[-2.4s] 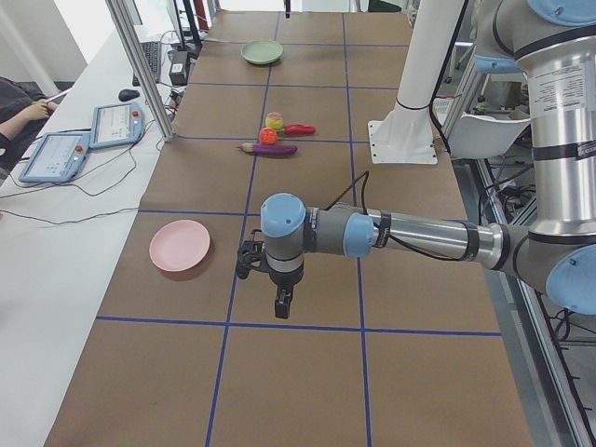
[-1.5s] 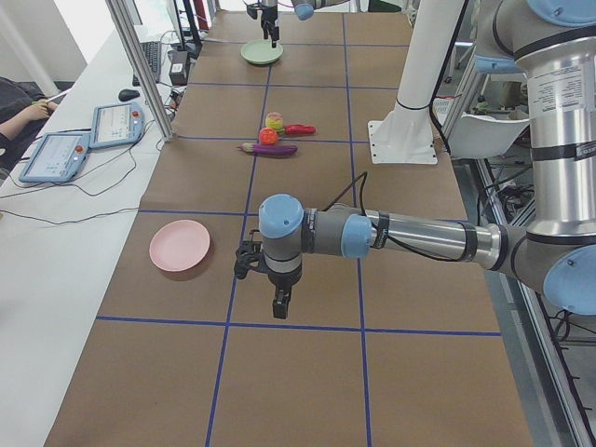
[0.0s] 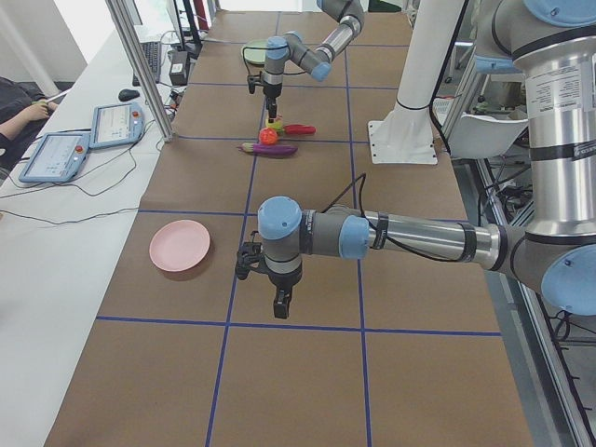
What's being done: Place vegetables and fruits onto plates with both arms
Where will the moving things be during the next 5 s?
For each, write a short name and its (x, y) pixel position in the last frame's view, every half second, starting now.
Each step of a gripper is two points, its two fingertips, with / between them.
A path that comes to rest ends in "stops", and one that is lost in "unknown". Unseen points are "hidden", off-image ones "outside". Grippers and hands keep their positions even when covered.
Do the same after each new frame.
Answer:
yellow peach: (274, 121) (274, 121) (275, 120) (269, 94) (262, 66) (258, 44) (261, 43) (265, 42) (267, 43) stops
robot's left gripper: (284, 315)/(291, 283) (284, 314)/(291, 283) (284, 314)/(291, 283) (283, 313)/(291, 282) (282, 313)/(290, 282) (281, 312)/(289, 281) (280, 311)/(288, 280) (280, 311)/(288, 280) (271, 301)/(281, 271) (256, 281)/(269, 252) (234, 276)/(250, 249)
robot's right gripper: (271, 126)/(268, 114) (275, 129)/(272, 116) (275, 129)/(272, 116) (264, 115)/(262, 106) (252, 82)/(249, 75) (263, 47)/(257, 41) (272, 44)/(266, 40) (269, 43)/(263, 37) (262, 43)/(259, 36) (264, 48)/(260, 42) (265, 74)/(262, 68)

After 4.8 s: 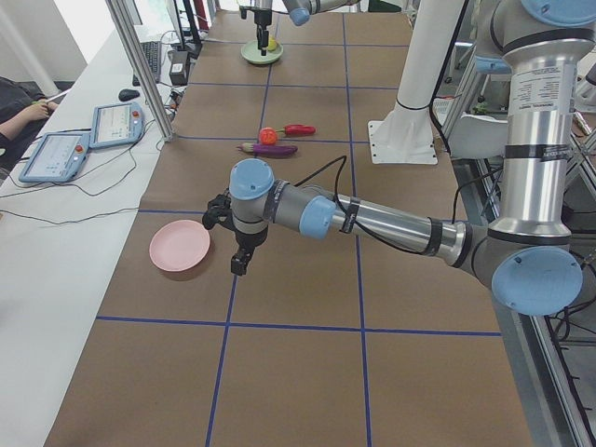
round red fruit: (268, 136) (268, 136) (268, 136) (267, 135) (264, 132) (258, 124) (240, 86) (245, 63) (253, 47) (257, 48) (259, 49)
robot's left gripper: (242, 273)/(257, 245) (224, 287)/(241, 261) (217, 289)/(235, 263) (217, 288)/(234, 261) (217, 287)/(234, 260) (217, 287)/(234, 261) (216, 287)/(234, 260) (216, 286)/(233, 260) (217, 285)/(234, 259) (220, 282)/(235, 255) (225, 263)/(237, 235)
robot's right gripper: (265, 61)/(261, 55) (263, 97)/(261, 88) (259, 131)/(258, 118) (265, 142)/(263, 129) (269, 146)/(266, 133) (257, 132)/(256, 122) (241, 93)/(238, 84) (246, 64)/(241, 56) (256, 55)/(251, 47) (259, 41)/(255, 33) (271, 14)/(271, 6)

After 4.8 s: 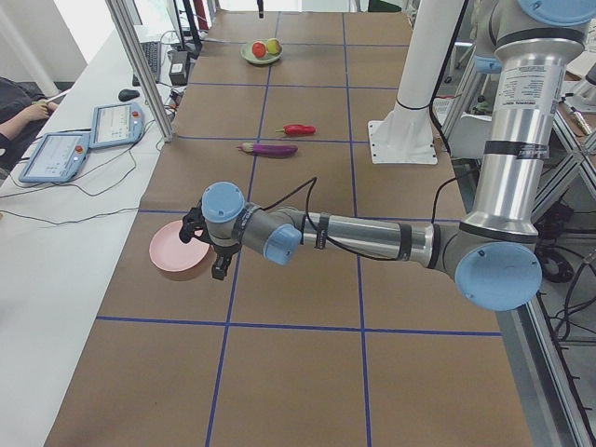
purple eggplant: (269, 149) (269, 149) (269, 149) (269, 149) (269, 149) (268, 149) (267, 148) (265, 148) (242, 170) (212, 199) (183, 228)
robot's left gripper: (223, 272)/(235, 244) (234, 245)/(246, 219) (255, 196)/(262, 174) (281, 172)/(282, 154) (289, 156)/(289, 142) (289, 156)/(289, 144) (288, 158)/(288, 146) (285, 156)/(285, 149) (268, 155)/(269, 149) (229, 187)/(232, 180) (191, 242)/(196, 235)
robot's right gripper: (264, 23)/(262, 15) (285, 7)/outside (291, 7)/outside stops

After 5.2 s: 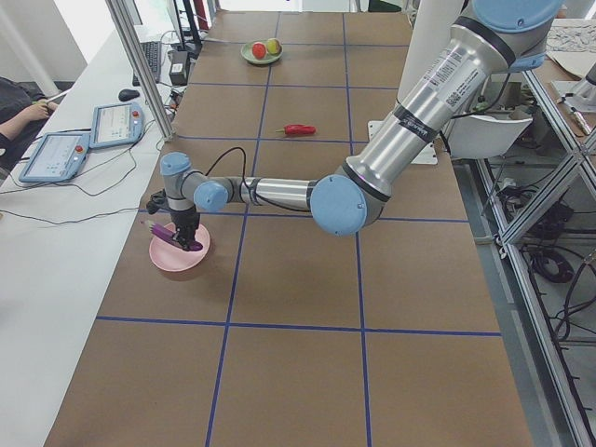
red chili pepper: (298, 129) (298, 129) (298, 129) (298, 129) (298, 129) (298, 129) (293, 132) (257, 151) (223, 171) (208, 195) (192, 220)
robot's left gripper: (187, 250)/(193, 243) (181, 241)/(194, 223) (223, 184)/(228, 166) (284, 145)/(282, 130) (301, 132)/(297, 119) (299, 136)/(296, 125) (297, 134)/(296, 129) (271, 135)/(272, 130) (220, 177)/(223, 172) (178, 227)/(184, 221) (170, 241)/(184, 227)

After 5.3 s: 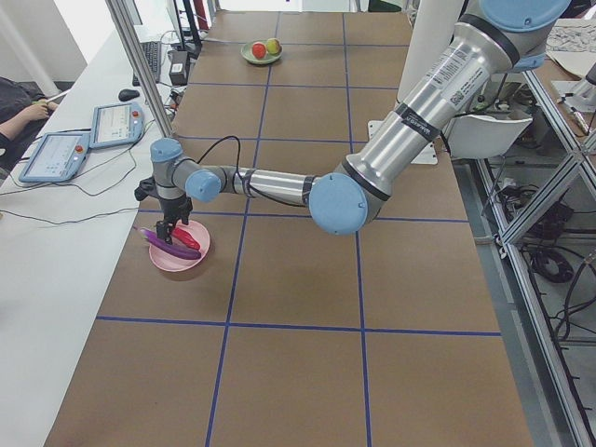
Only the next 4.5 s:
robot's left gripper: (170, 244)/(185, 227) (181, 265)/(193, 240) (221, 298)/(232, 268) (270, 313)/(277, 280) (279, 309)/(284, 276) stops

